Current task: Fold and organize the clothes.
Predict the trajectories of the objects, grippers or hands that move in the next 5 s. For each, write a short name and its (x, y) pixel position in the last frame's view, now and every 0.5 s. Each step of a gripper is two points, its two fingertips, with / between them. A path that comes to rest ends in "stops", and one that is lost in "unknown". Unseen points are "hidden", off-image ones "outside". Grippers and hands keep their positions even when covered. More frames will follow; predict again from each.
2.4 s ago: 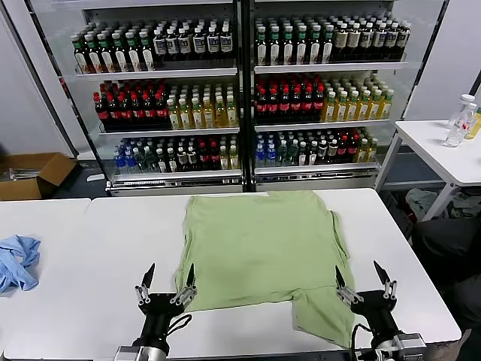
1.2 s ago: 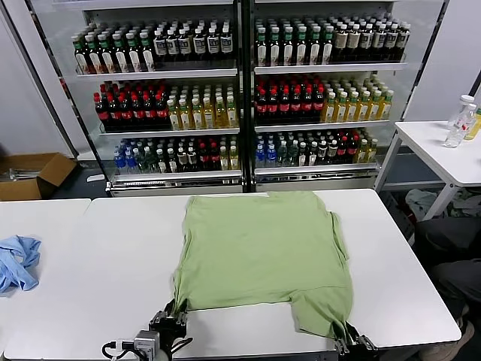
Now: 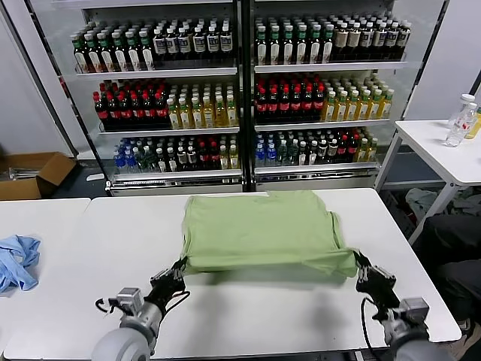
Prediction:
green shirt: (265, 234) (262, 232) (262, 232) (263, 232) (264, 236) (265, 254) (265, 273) stops
robot's left gripper: (187, 255)/(188, 255) (190, 246)/(194, 246) (176, 255)/(196, 255) (185, 261)/(198, 261) (194, 270)/(196, 270) (186, 288)/(188, 288) (170, 304)/(180, 304) (157, 271)/(184, 272) (168, 240)/(194, 240) (179, 229)/(201, 229) (189, 232)/(197, 232)
robot's right gripper: (348, 241)/(346, 241) (345, 238)/(334, 240) (362, 253)/(335, 258) (345, 263)/(331, 266) (343, 269)/(341, 269) (353, 297)/(350, 298) (368, 291)/(354, 294) (358, 244)/(329, 247) (332, 218)/(306, 220) (320, 213)/(298, 215) (309, 217)/(300, 218)

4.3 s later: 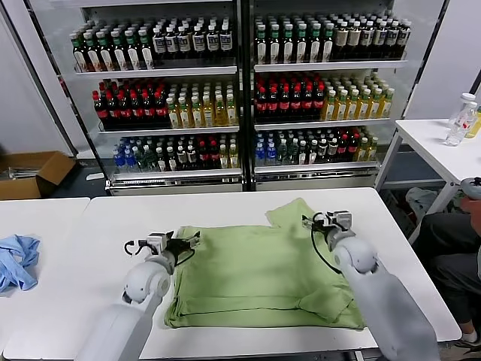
green shirt: (265, 274) (265, 272) (265, 270) (268, 270) (269, 274) (270, 284) (270, 287) (270, 287) (264, 288) (213, 286) (204, 283)
robot's left gripper: (176, 231)/(201, 231) (186, 230)/(199, 230) (191, 234)/(193, 234) (194, 231)/(195, 230) (189, 239)/(191, 239) (190, 265)/(192, 265) (175, 276)/(195, 276) (173, 284)/(195, 282) (182, 286)/(186, 285) (119, 258)/(122, 257) (143, 236)/(145, 235)
robot's right gripper: (325, 214)/(301, 216) (313, 215)/(299, 217) (306, 215)/(304, 215) (316, 208)/(314, 208) (332, 227)/(330, 227) (342, 262)/(336, 263) (355, 278)/(331, 280) (360, 285)/(329, 287) (364, 283)/(333, 285) (362, 279)/(331, 281) (366, 276)/(334, 278)

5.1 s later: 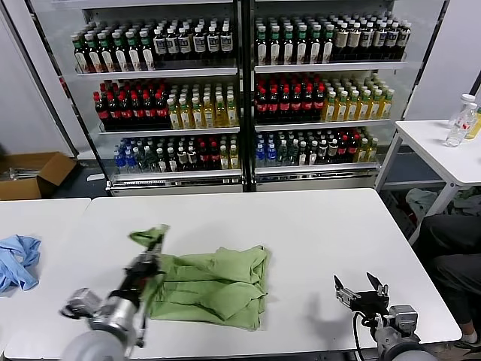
green shirt: (205, 283) (213, 286) (216, 287) (216, 287) (220, 287) (222, 287) (176, 275) (147, 266) (187, 264) (242, 265) (243, 265)
robot's left gripper: (163, 236)/(165, 236) (237, 260)/(241, 260) (223, 262)/(244, 263) (162, 272)/(190, 268) (175, 280)/(190, 276) (185, 277)/(187, 276) (148, 261)/(149, 260) (116, 233)/(117, 232) (221, 232)/(222, 231) (281, 243)/(291, 244) (244, 241)/(272, 242)
robot's right gripper: (367, 276)/(335, 278) (367, 275)/(336, 277) (366, 275)/(335, 276) (367, 272)/(335, 274) (368, 273)/(337, 274) (368, 272)/(336, 273) (367, 269)/(335, 270) (366, 268)/(334, 269) (375, 268)/(342, 269) (379, 265)/(346, 266) (347, 261)/(317, 262)

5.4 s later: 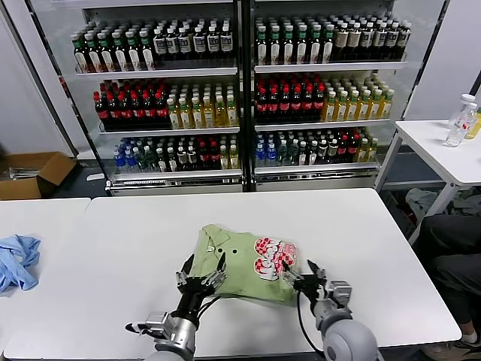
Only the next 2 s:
green shirt: (243, 265) (252, 261) (261, 256) (267, 253) (268, 253)
robot's left gripper: (197, 254)/(226, 252) (183, 263)/(212, 260) (181, 264)/(211, 263) (181, 264)/(211, 263) (183, 263)/(214, 263)
robot's right gripper: (307, 263)/(282, 264) (293, 260)/(283, 260) (306, 232)/(303, 233) (335, 231)/(314, 234) (366, 247)/(332, 249)

